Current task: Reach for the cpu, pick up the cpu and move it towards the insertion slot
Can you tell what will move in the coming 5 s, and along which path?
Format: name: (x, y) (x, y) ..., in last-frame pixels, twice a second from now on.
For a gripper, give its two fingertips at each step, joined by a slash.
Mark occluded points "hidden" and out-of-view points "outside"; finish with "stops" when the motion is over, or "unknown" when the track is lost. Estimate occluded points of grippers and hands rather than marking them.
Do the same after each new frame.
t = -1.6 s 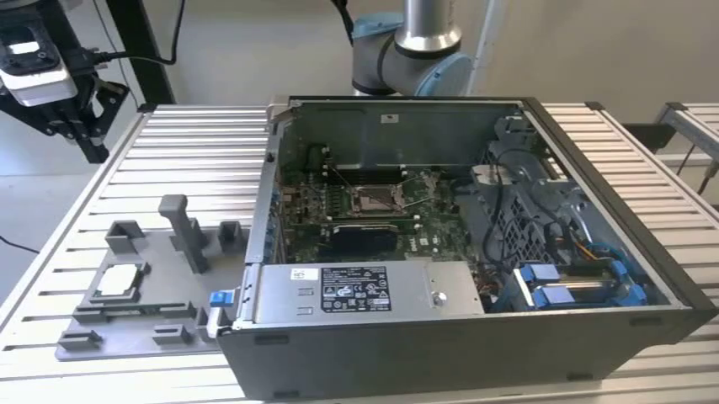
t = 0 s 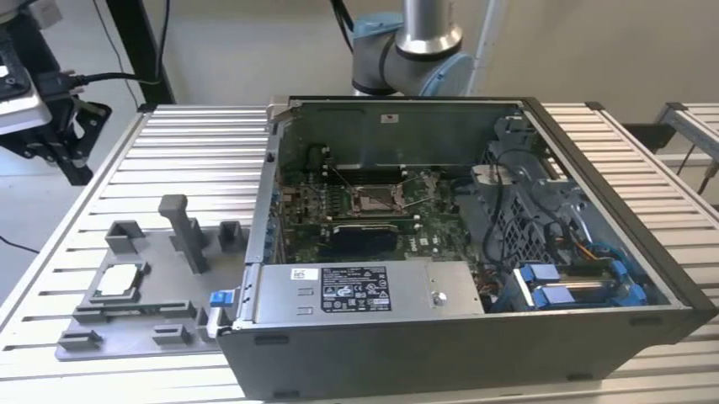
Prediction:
gripper: (82, 175)/(82, 175) (76, 178)/(76, 178) (76, 178)/(76, 178) (76, 178)/(76, 178) (112, 169)/(28, 170) (112, 169)/(28, 170) (112, 169)/(28, 170) (113, 171)/(30, 172) (114, 175)/(32, 175) (116, 178)/(34, 178) (117, 180)/(36, 180)

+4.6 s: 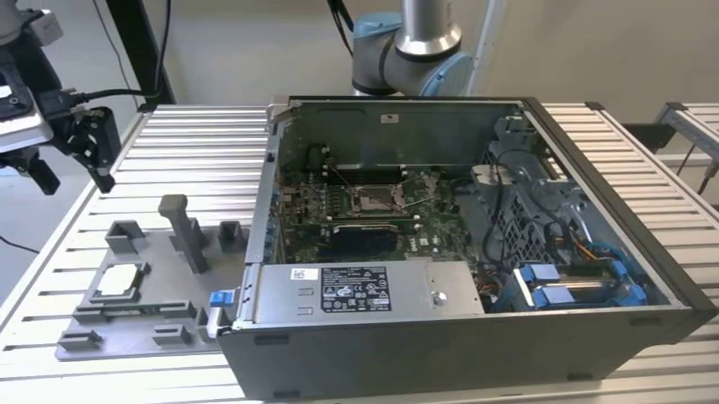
gripper: (116, 178)/(34, 178) (117, 181)/(36, 181) (119, 184)/(39, 185) (120, 187)/(40, 187) (120, 187)/(41, 187) (120, 187)/(41, 188) (121, 189)/(42, 189) stops

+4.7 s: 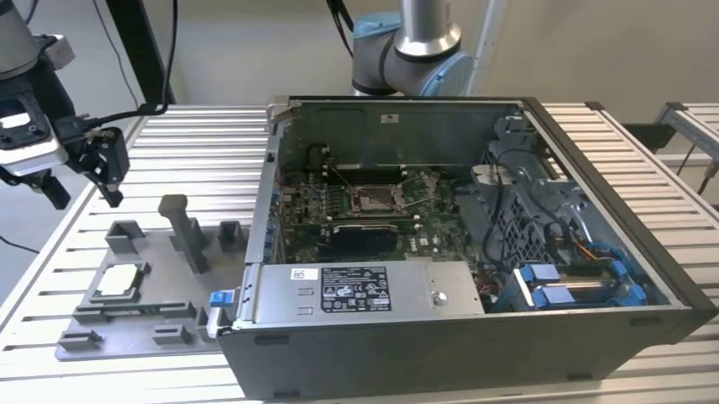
gripper: (123, 193)/(45, 193) (124, 194)/(46, 194) (125, 197)/(48, 198) (127, 202)/(51, 203) (128, 207)/(53, 208) (128, 213)/(54, 214) (129, 219)/(56, 221) (129, 231)/(55, 232) (129, 239)/(56, 240) (131, 243)/(59, 245) (133, 248)/(62, 250)

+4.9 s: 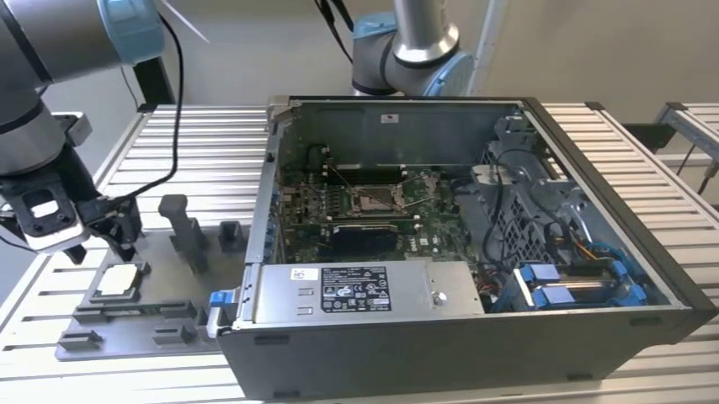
gripper: (133, 247)/(61, 249) (133, 251)/(62, 253) (134, 256)/(64, 258) (136, 260)/(67, 262) (137, 263)/(69, 265) (138, 265)/(71, 268) (139, 267)/(72, 270) stops

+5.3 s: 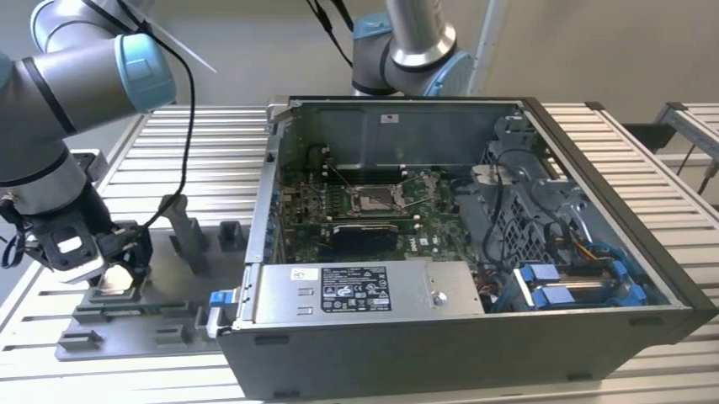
gripper: (142, 268)/(77, 271) (142, 268)/(77, 271) (142, 268)/(77, 271) (142, 268)/(77, 271) (113, 274)/(113, 274) (113, 274)/(113, 274) (113, 274)/(113, 274) (112, 272)/(112, 272) (110, 269)/(110, 269) stops

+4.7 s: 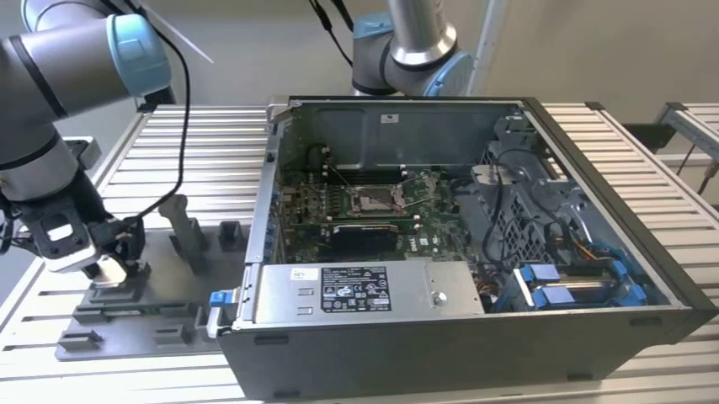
silver square CPU: (110, 270) (109, 270) (109, 268) (108, 267) (107, 266) (106, 265) (105, 265) (104, 264) (103, 262) (101, 259) (97, 254)
gripper: (108, 267)/(108, 267) (108, 266)/(108, 266) (107, 265)/(107, 265) (107, 265)/(107, 265) (106, 263)/(106, 263) (105, 262)/(105, 262) (105, 261)/(105, 261) (104, 261)/(104, 261) (103, 260)/(103, 260) (102, 257)/(102, 257) (98, 252)/(98, 252)

